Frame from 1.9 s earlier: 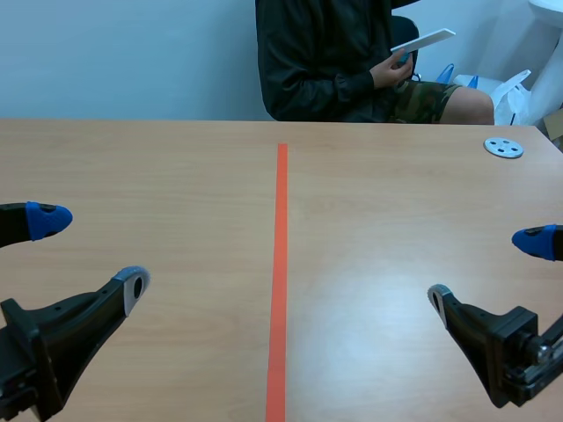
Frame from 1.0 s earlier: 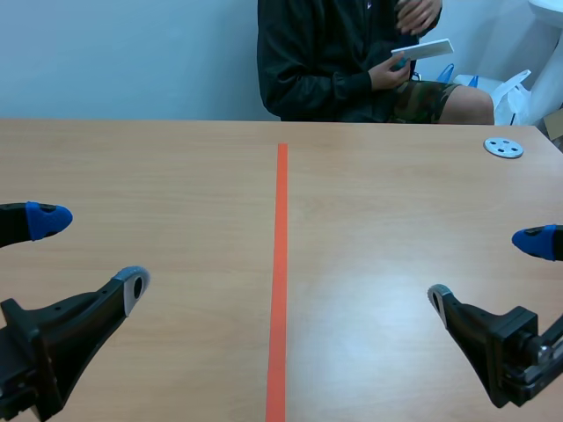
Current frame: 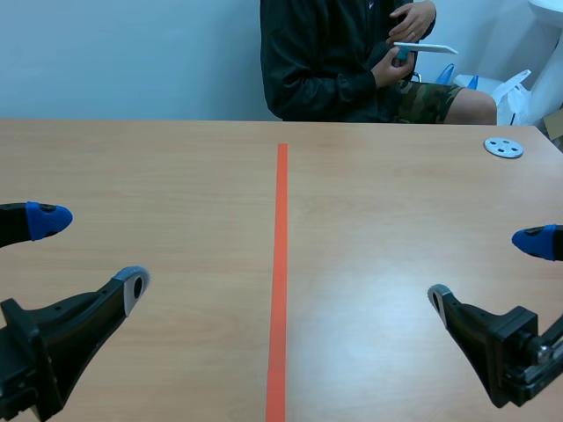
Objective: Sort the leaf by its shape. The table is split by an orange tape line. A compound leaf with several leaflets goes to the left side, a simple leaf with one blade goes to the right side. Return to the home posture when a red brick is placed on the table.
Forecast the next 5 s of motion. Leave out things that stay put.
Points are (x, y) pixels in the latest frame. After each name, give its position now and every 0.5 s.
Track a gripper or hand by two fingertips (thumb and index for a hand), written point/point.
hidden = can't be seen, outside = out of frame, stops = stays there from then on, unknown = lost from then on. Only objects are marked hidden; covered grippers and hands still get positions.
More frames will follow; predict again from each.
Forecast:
large white card with lobed leaf: (425, 48) (418, 42) (356, 55) (262, 220) (274, 268) (274, 268) (274, 268) (274, 268) (274, 268) (274, 268) (270, 272)
plastic drink cup with blue sleeve: hidden hidden hidden hidden hidden hidden hidden hidden (502, 55) (499, 30) (499, 13)
hand on the left: (398, 48)/(411, 54) (388, 45)/(408, 48) (345, 53)/(364, 69) (256, 222)/(281, 232) (260, 276)/(289, 281) (324, 209)/(347, 214) (388, 142)/(404, 147) (452, 75)/(462, 79) stops
hand on the right: (391, 15)/(390, 33) (391, 17)/(391, 34) (391, 18)/(390, 36) (398, 39)/(397, 55) (408, 52)/(408, 68) (441, 76)/(445, 88) (474, 100)/(482, 108) (508, 124)/(519, 128) (498, 66)/(513, 56) (488, 20)/(503, 11) (485, 5)/(499, 0)
robot's right gripper: (439, 291)/(516, 242) (439, 291)/(516, 242) (439, 291)/(516, 242) (439, 291)/(516, 242) (441, 290)/(520, 241) (442, 294)/(520, 242) (429, 284)/(503, 233) (352, 307)/(407, 251) (275, 318)/(323, 265) (244, 320)/(291, 267) (264, 297)/(274, 285)

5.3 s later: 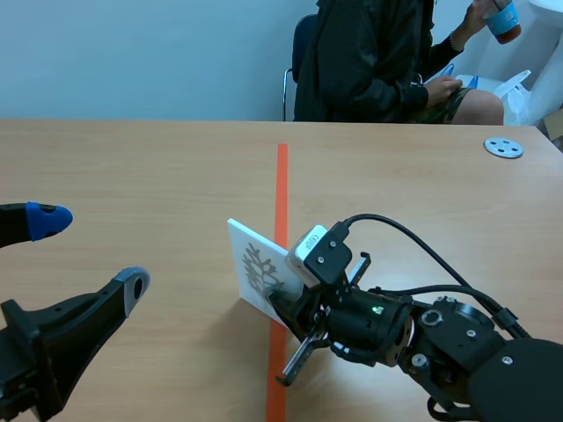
large white card with lobed leaf: (267, 276) (360, 220) (463, 188) (502, 194) (508, 207) (514, 221) stops
hand on the left: (451, 77)/(462, 83) (451, 77)/(462, 83) (451, 77)/(462, 83) (451, 77)/(462, 83) (451, 77)/(462, 83) (451, 77)/(462, 83) (451, 77)/(462, 84) (451, 77)/(462, 84) (451, 77)/(462, 83) (446, 71)/(456, 76) (417, 42)/(425, 44)
hand on the right: (486, 6)/(500, 0) (486, 7)/(500, 0) (486, 11)/(501, 0) outside outside outside outside outside outside (483, 75)/(488, 80) (442, 8)/(449, 12)
robot's right gripper: (269, 291)/(272, 288) (338, 232)/(341, 230) (475, 200)/(479, 199) (497, 210)/(501, 210) (505, 230)/(511, 231) (488, 220)/(536, 227) (492, 176)/outside (450, 178)/(531, 148) (412, 251)/(487, 213) (416, 250)/(491, 212) (381, 272)/(446, 214)

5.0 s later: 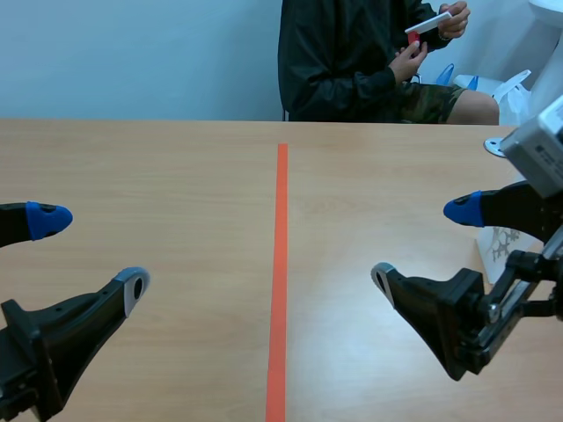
small white card with fern leaf: (427, 25) (381, 52) (341, 120) (304, 215) (275, 290) (275, 290) (275, 290) (275, 290) (274, 293) (281, 275) (347, 249)
hand on the left: (417, 42)/(425, 44) (375, 64)/(388, 70) (341, 108)/(364, 108) (312, 168)/(348, 154) (312, 196)/(353, 176) (427, 99)/(444, 101) (449, 80)/(463, 86) stops
hand on the right: (442, 8)/(449, 12) (456, 20)/(461, 29) (459, 30)/(461, 39) (455, 38)/(451, 46) (446, 50)/(441, 58) (417, 76)/(428, 90) (409, 82)/(422, 96) stops
robot's right gripper: (381, 272)/(446, 214) (376, 266)/(443, 212) (381, 262)/(451, 210) (381, 262)/(451, 210) (381, 270)/(449, 217) (327, 300)/(382, 256) (259, 322)/(309, 268) (252, 319)/(282, 282) (262, 307)/(273, 293) (260, 292)/(263, 289) (328, 250)/(332, 247)

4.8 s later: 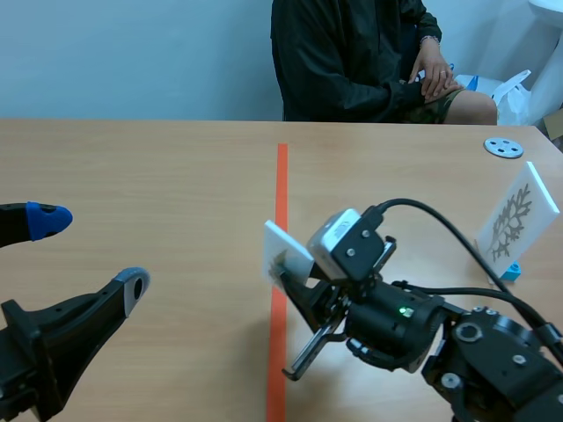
small white card with fern leaf: (288, 260) (437, 233) (488, 251) (497, 257) (498, 272) stops
hand on the left: (449, 80)/(463, 86) (449, 80)/(463, 86) (449, 80)/(463, 86) (449, 80)/(463, 86) (450, 79)/(463, 86) (453, 73)/(463, 85) (454, 72)/(464, 85) (454, 72)/(464, 85) (435, 65)/(446, 74) (411, 57)/(424, 61) (392, 51)/(406, 51)
hand on the right: (410, 82)/(423, 95) (410, 82)/(423, 95) (410, 82)/(423, 94) (410, 81)/(423, 94) (408, 80)/(421, 95) outside outside outside outside outside (444, 8)/(455, 6)
robot's right gripper: (282, 267)/(286, 264) (427, 238)/(431, 236) (476, 252)/(480, 252) (485, 255)/(489, 255) (480, 264)/(498, 263) (464, 245)/(515, 243) (460, 186)/(522, 176) (425, 176)/(508, 140) (380, 231)/(443, 166) (359, 242)/(419, 176) (358, 279)/(430, 227)

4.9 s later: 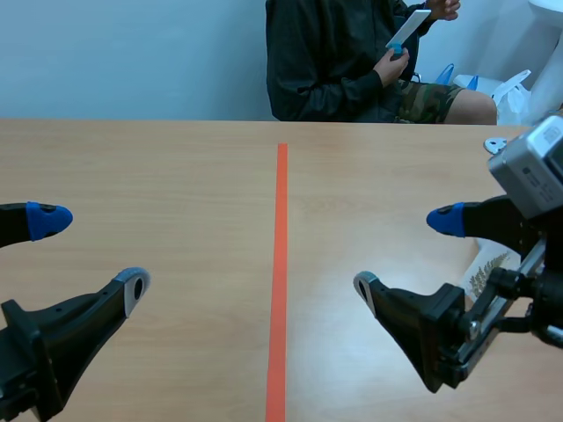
narrow white card with slender leaf: (407, 30) (402, 33) (387, 18) (315, 188) (272, 289) (273, 289) (274, 289) (274, 288) (274, 288) (274, 288) (274, 283)
hand on the left: (392, 50)/(406, 50) (390, 53)/(406, 53) (384, 41)/(391, 47) (319, 202)/(331, 198) (302, 269)/(317, 261) (355, 195)/(370, 194) (408, 121)/(424, 126) (439, 77)/(455, 85) (439, 77)/(455, 85) (439, 77)/(455, 85) (435, 73)/(448, 84)
hand on the right: (445, 7)/(457, 4) (437, 10)/(444, 13) (431, 11)/(435, 18) (441, 29)/(442, 43) (447, 40)/(446, 58) outside outside outside outside outside (432, 8)/(441, 12)
robot's left gripper: (66, 221)/(136, 269) (66, 221)/(136, 269) (66, 221)/(136, 269) (66, 221)/(136, 269) (66, 221)/(136, 269) (82, 236)/(146, 289) (147, 282)/(195, 335) (220, 284)/(262, 337) (253, 285)/(294, 335) (260, 290)/(281, 314) (270, 293)/(273, 296)
robot's right gripper: (362, 280)/(428, 225) (369, 261)/(453, 220) (368, 261)/(452, 220) (368, 261)/(452, 220) (368, 261)/(452, 220) (370, 263)/(453, 220) stops

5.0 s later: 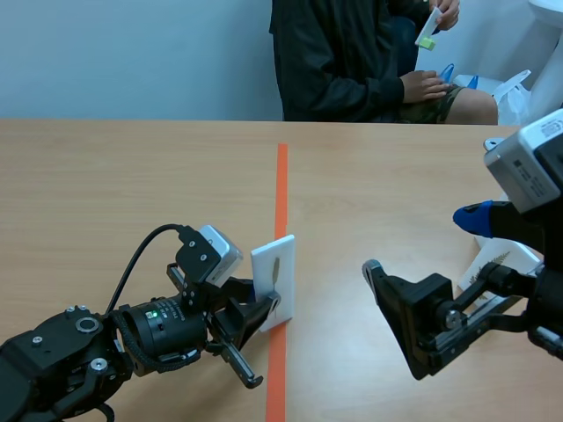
narrow white card with slender leaf: (274, 283) (270, 257) (150, 168) (57, 192) (6, 207) (0, 226) stops
white card with green brick: (428, 29) (401, 39) stops
hand on the left: (435, 73)/(448, 84) (397, 49)/(409, 48) (392, 47)/(404, 47) stops
hand on the right: (432, 8)/(441, 12) (413, 17)/(416, 23) (413, 15)/(413, 22) (416, 16)/(416, 23) (417, 17)/(417, 25) (416, 18)/(418, 26) (416, 19)/(417, 26) (416, 20)/(416, 28) (419, 20)/(418, 28) stops
robot's left gripper: (270, 293)/(273, 296) (267, 270)/(268, 271) (153, 184)/(153, 184) (47, 200)/(47, 200) (5, 215)/(5, 215) outside outside/(21, 229) outside (20, 187)/(72, 222) (135, 258)/(186, 305) (159, 229)/(217, 271)

